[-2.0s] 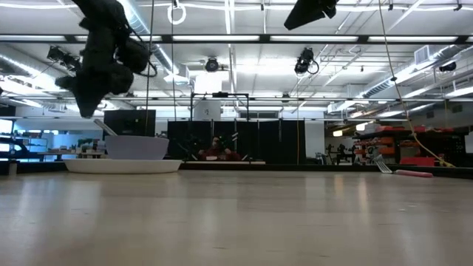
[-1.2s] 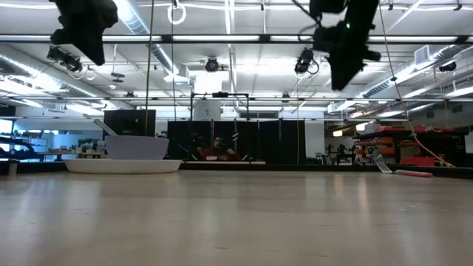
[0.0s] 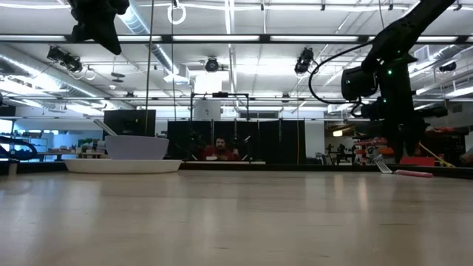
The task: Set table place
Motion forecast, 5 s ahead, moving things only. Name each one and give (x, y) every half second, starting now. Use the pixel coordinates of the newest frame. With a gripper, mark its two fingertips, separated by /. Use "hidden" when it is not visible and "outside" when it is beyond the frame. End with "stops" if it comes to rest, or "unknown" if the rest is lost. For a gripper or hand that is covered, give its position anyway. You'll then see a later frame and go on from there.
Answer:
fork with pink handle: (405, 171) (405, 171) (404, 171) (398, 171) (395, 171) (393, 171) (390, 170) (388, 170) (383, 170) (375, 171) (364, 172)
robot's right gripper: (400, 157)/(411, 155) (405, 165)/(416, 163) (406, 170)/(417, 168) (398, 175)/(409, 173) (399, 177)/(405, 176) (397, 173)/(402, 173) (393, 169)/(396, 168) (392, 173)/(397, 173) (387, 175)/(395, 174) (380, 175)/(387, 175) (374, 177)/(381, 177)

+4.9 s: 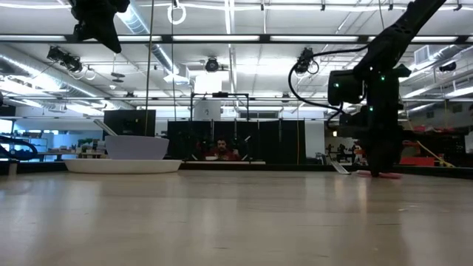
fork with pink handle: (366, 171) (358, 172) (358, 172) (359, 172) (361, 172) (351, 166) (325, 153) (282, 145) (264, 171) stops
robot's left gripper: (119, 52)/(120, 52) (119, 53)/(120, 52) (119, 53)/(120, 52) (119, 52)/(120, 52) (119, 52)/(120, 52) (119, 52)/(120, 52) (119, 53)/(120, 52) (120, 52)/(120, 52) (120, 52)/(120, 52) (129, 49)/(129, 48) (145, 54)/(145, 53)
robot's right gripper: (374, 177)/(382, 177) (352, 164)/(361, 165) (344, 169)/(353, 169) (347, 178)/(353, 178) (347, 174)/(348, 174) (338, 165)/(338, 165) (314, 146)/(314, 146) (274, 129)/(274, 129) (268, 130)/(268, 131) (276, 116)/(276, 116) (294, 122)/(294, 122)

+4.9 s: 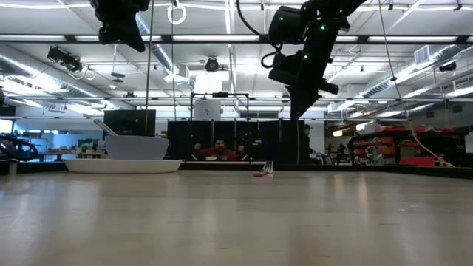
fork with pink handle: (264, 171) (264, 171) (264, 171) (260, 171) (249, 171) stops
robot's left gripper: (142, 51)/(143, 50) (148, 61)/(148, 60) (149, 60)/(149, 60) (149, 60)/(149, 59) (149, 60)/(150, 59) (170, 61)/(170, 59) (212, 97)/(212, 96) (237, 128)/(241, 127) (236, 155)/(242, 154) (233, 167)/(239, 167) (229, 173)/(235, 174)
robot's right gripper: (294, 119)/(294, 119) (282, 146)/(282, 146) (275, 172)/(275, 172) (268, 175)/(268, 175) (259, 169)/(259, 169) (272, 112)/(272, 112) (292, 69)/(292, 69) (320, 51)/(320, 51) (331, 45)/(331, 45) stops

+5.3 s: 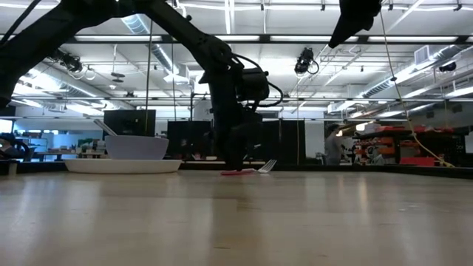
fork with pink handle: (248, 171) (249, 171) (249, 171) (248, 171) (248, 171) (239, 165) (218, 164) (208, 166) (199, 168) (193, 169) (193, 169)
robot's left gripper: (230, 173)/(236, 174) (230, 175)/(235, 176) (229, 175)/(232, 175) (229, 175)/(231, 175) (229, 174)/(232, 175) (223, 165)/(226, 165) (206, 163)/(210, 164) (200, 161)/(201, 161) (206, 152)/(206, 152) (218, 92)/(218, 92) (203, 56)/(203, 56)
robot's right gripper: (332, 47)/(332, 47) (332, 47)/(332, 47) (332, 47)/(332, 47) (332, 47)/(332, 47) (332, 47)/(332, 47) (333, 48)/(333, 48) (333, 48)/(333, 48) (333, 48)/(333, 48) (333, 48)/(333, 48) (328, 34)/(328, 35) outside

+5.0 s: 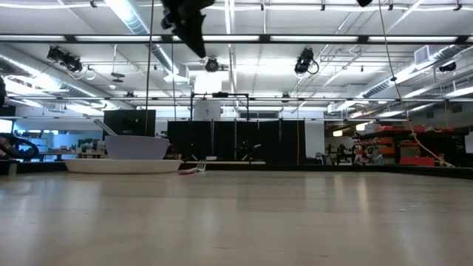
robot's left gripper: (203, 56)/(203, 56) (177, 26)/(177, 26) (132, 4)/(132, 4) outside (101, 1)/(100, 0) (101, 0)/outside (114, 47)/(114, 46) (114, 58)/(114, 57) (113, 66)/(112, 66) stops
robot's right gripper: outside outside outside outside outside outside outside (403, 27)/(402, 27) (402, 36)/(402, 37) stops

